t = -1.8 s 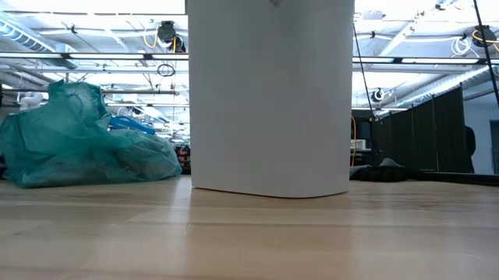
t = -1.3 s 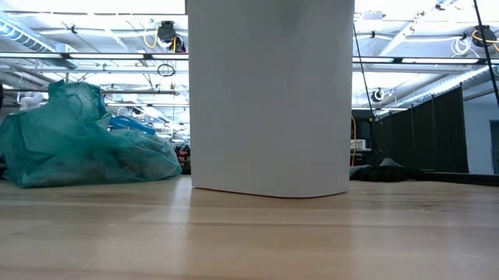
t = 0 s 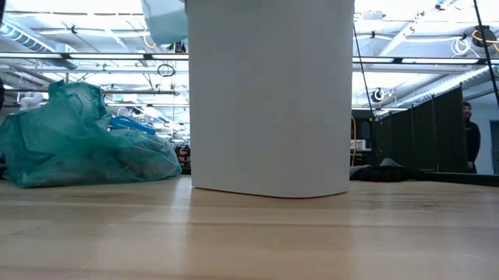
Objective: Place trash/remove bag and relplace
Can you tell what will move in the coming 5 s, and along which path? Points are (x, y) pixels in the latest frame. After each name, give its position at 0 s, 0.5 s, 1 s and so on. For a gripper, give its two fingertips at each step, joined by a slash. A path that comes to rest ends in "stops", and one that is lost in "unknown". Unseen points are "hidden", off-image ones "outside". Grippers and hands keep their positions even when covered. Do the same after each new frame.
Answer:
white trash bin: (271, 87) (271, 87) (271, 87) (270, 87) (268, 88) (268, 88) (268, 88) (275, 86) (279, 86) (283, 87) (285, 87)
pale green bin liner: (175, 11) (177, 11) (178, 12) (179, 12) (179, 12) (177, 12) (178, 12) (188, 5) (194, 5) (196, 9) (197, 12)
robot's right gripper: outside outside outside outside outside outside outside (267, 6)/(267, 6) outside outside outside

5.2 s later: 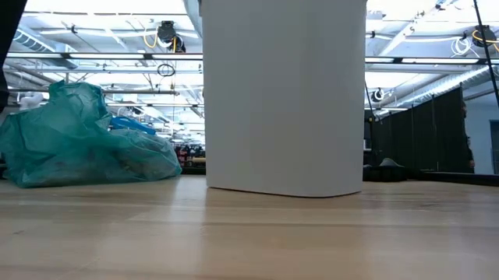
robot's left gripper: outside outside outside outside outside outside outside outside outside outside (295, 20)/(295, 20)

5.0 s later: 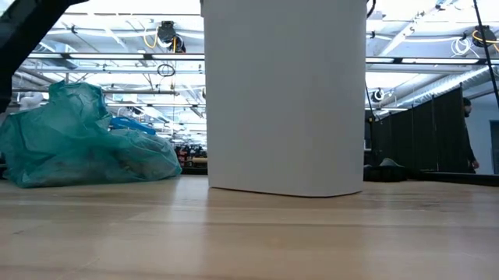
robot's left gripper: (295, 20)/(295, 20) outside outside outside outside outside outside outside outside (259, 22)/(259, 22) outside

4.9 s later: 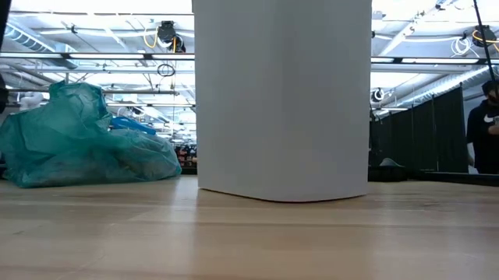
robot's left gripper: outside outside outside outside outside outside (207, 11)/(207, 11) outside outside outside outside
robot's right gripper: outside outside outside outside outside outside (301, 3)/(301, 3) (298, 12)/(298, 12) (298, 15)/(298, 15) (298, 16)/(298, 16) (301, 18)/(301, 18)

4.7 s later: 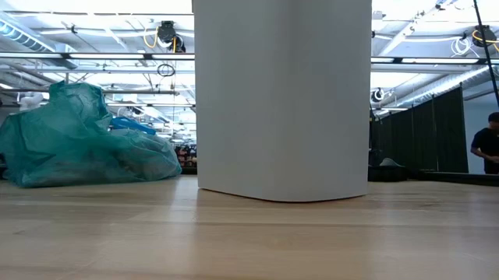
white trash bin: (283, 88) (283, 88) (283, 88) (286, 88) (293, 88) stops
pale green bin liner: hidden hidden (183, 7) (189, 7) (195, 6) (197, 6) (197, 6) (197, 6) (196, 4) (194, 2) hidden
robot's left gripper: outside outside (179, 1)/(179, 1) (189, 15)/(189, 15) (194, 9)/(194, 9) (195, 9)/(195, 9) (196, 10)/(196, 10) (196, 13)/(196, 13) (192, 8)/(192, 8) outside outside
robot's right gripper: (298, 16)/(298, 16) (304, 19)/(304, 19) (311, 23)/(311, 23) (314, 23)/(314, 23) (332, 3)/(330, 14) outside (301, 7)/(301, 7) (292, 36)/(292, 36) (300, 39)/(300, 39) (309, 27)/(309, 28) outside/(319, 7)

